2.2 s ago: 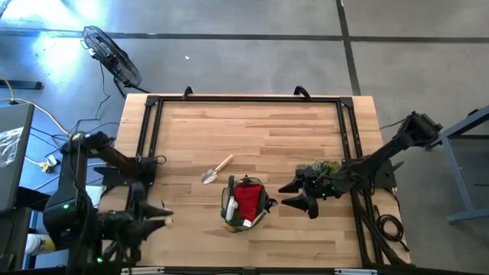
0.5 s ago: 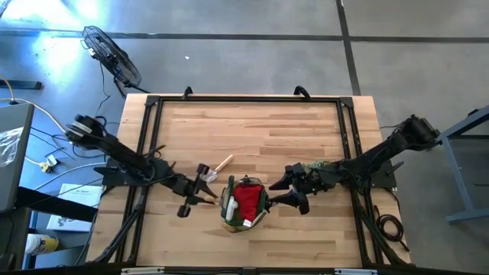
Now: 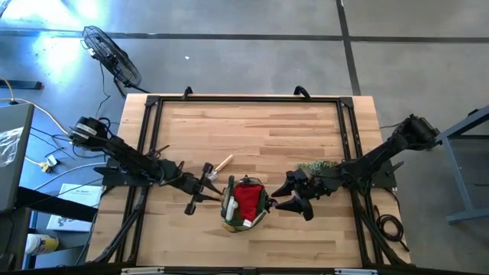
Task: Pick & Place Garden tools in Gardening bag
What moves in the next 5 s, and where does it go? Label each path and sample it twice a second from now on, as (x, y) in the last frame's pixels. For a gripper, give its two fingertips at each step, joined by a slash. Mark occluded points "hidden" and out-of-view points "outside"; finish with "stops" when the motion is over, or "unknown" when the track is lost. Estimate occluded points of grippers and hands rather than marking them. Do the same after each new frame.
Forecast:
robot's left gripper: (223, 197)/(221, 200) (224, 196)/(223, 199) (224, 197)/(222, 200) (229, 194)/(228, 198) (229, 196)/(228, 199) (232, 187)/(228, 200) (231, 183)/(226, 197) (223, 164)/(222, 178) (208, 143)/(215, 153) (212, 153)/(219, 162) (215, 157)/(222, 165)

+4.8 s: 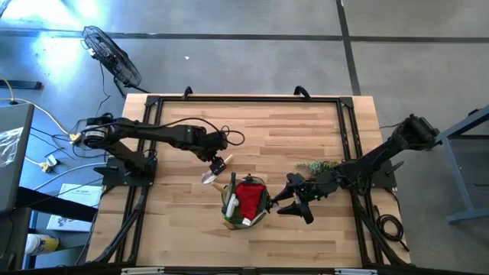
wooden-handled metal trowel: (215, 171) (215, 171) (215, 171) (215, 171) (215, 171) (215, 171) (214, 171) (209, 169) (203, 167) (194, 163) (198, 155)
robot's left gripper: (214, 155)/(221, 164) (217, 156)/(224, 165) (217, 158)/(224, 166) (218, 162)/(223, 172) (218, 164)/(224, 173) (217, 166)/(223, 175) (217, 166)/(221, 172) (216, 167)/(217, 169) (205, 164)/(207, 166) (198, 161)/(199, 163) (198, 145)/(200, 147)
robot's right gripper: (277, 212)/(274, 201) (279, 215)/(275, 203) (281, 218)/(277, 206) (278, 214)/(275, 203) (285, 221)/(277, 210) (288, 224)/(278, 212) (289, 226)/(279, 214) (293, 233)/(284, 220) (298, 239)/(288, 226) (304, 245)/(293, 232) (307, 250)/(297, 236)

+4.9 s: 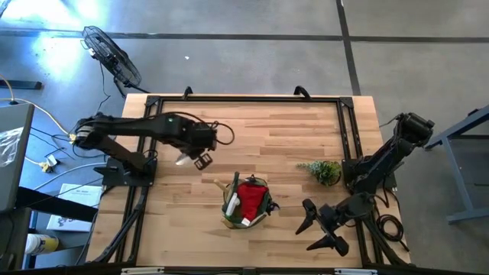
wooden-handled metal trowel: (193, 154) (218, 160) (238, 172) (246, 187) (251, 192) (251, 192) (251, 192) (251, 192) (251, 192) (251, 190) (257, 191)
robot's left gripper: (197, 148)/(198, 150) (222, 147)/(224, 150) (244, 168)/(244, 172) (255, 186)/(255, 190) (260, 192)/(259, 196) (260, 192)/(259, 196) (259, 192)/(259, 196) (259, 192)/(259, 196) (259, 192)/(259, 196) (260, 189)/(259, 193) (264, 189)/(263, 193)
robot's right gripper: (308, 250)/(297, 236) (307, 250)/(297, 236) (305, 248)/(296, 234) (304, 236)/(298, 218) (302, 221)/(300, 202) (302, 215)/(300, 196) (302, 207)/(297, 189) (288, 208)/(282, 189) (283, 200)/(278, 181) (265, 201)/(262, 182) (261, 204)/(258, 185)

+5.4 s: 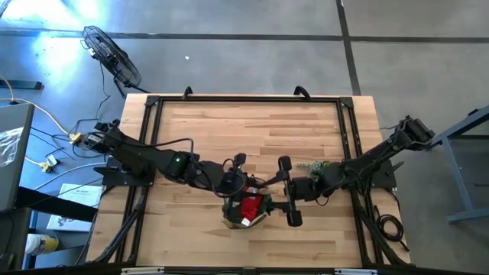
wooden-handled metal trowel: (261, 191) (262, 191) (264, 191) (274, 198) (296, 214) (304, 220) (303, 222) (296, 235) (286, 241) (278, 232) (270, 220)
robot's left gripper: (263, 190)/(263, 194) (263, 190)/(263, 194) (263, 185)/(261, 199) (263, 181)/(260, 200) (252, 186)/(250, 204) (245, 213)/(238, 230) (247, 217)/(239, 235) (236, 235)/(228, 254) (226, 247)/(218, 266) (224, 248)/(216, 268) (228, 239)/(221, 259)
robot's right gripper: (260, 203)/(258, 187) (258, 195)/(258, 192) (258, 197)/(258, 193) (267, 196)/(267, 192) (291, 216)/(291, 212) (302, 223)/(302, 219) (300, 221)/(300, 218) (291, 234)/(291, 230) (285, 245)/(285, 241) (267, 226)/(267, 222) (265, 219)/(266, 216)

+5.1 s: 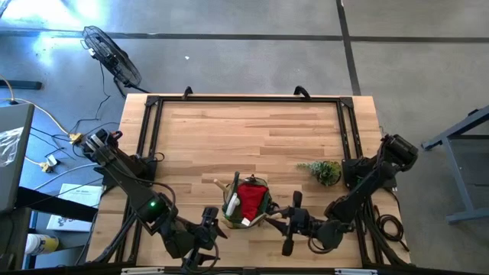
wooden-handled metal trowel: (269, 218) (264, 213) (262, 205) (261, 195) (262, 197) stops
green gardening bag: (247, 202) (246, 202) (245, 195) (241, 187) (240, 185) (240, 185) (241, 185) (243, 186) (246, 188) stops
robot's right gripper: (265, 217)/(265, 214) (263, 210)/(264, 207) (261, 202)/(262, 200) (259, 187)/(260, 184) (257, 192)/(258, 189) (257, 192)/(257, 190) (252, 194)/(253, 191) (254, 195)/(255, 192) (256, 198)/(257, 195) stops

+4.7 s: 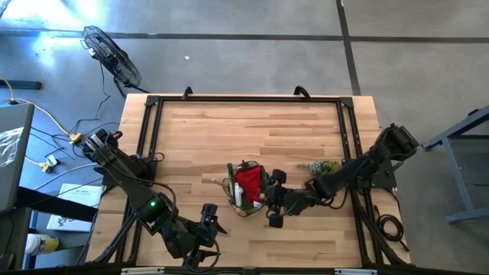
robot's left gripper: (227, 234)/(221, 254) (227, 234)/(221, 254) (227, 234)/(221, 254) (227, 234)/(221, 254) (227, 234)/(221, 254) (227, 234)/(221, 254) (226, 235)/(221, 254) (228, 232)/(223, 248) (224, 226)/(224, 227) (197, 207)/(197, 207) (187, 170)/(187, 170)
robot's right gripper: (256, 200)/(256, 197) (255, 201)/(255, 198) (255, 201)/(255, 198) (254, 202)/(255, 195) (252, 202)/(254, 187) (249, 203)/(250, 187) (250, 199)/(251, 184) (268, 201)/(265, 188) (286, 199)/(286, 198) (318, 183)/(318, 183) (327, 170)/(327, 170)

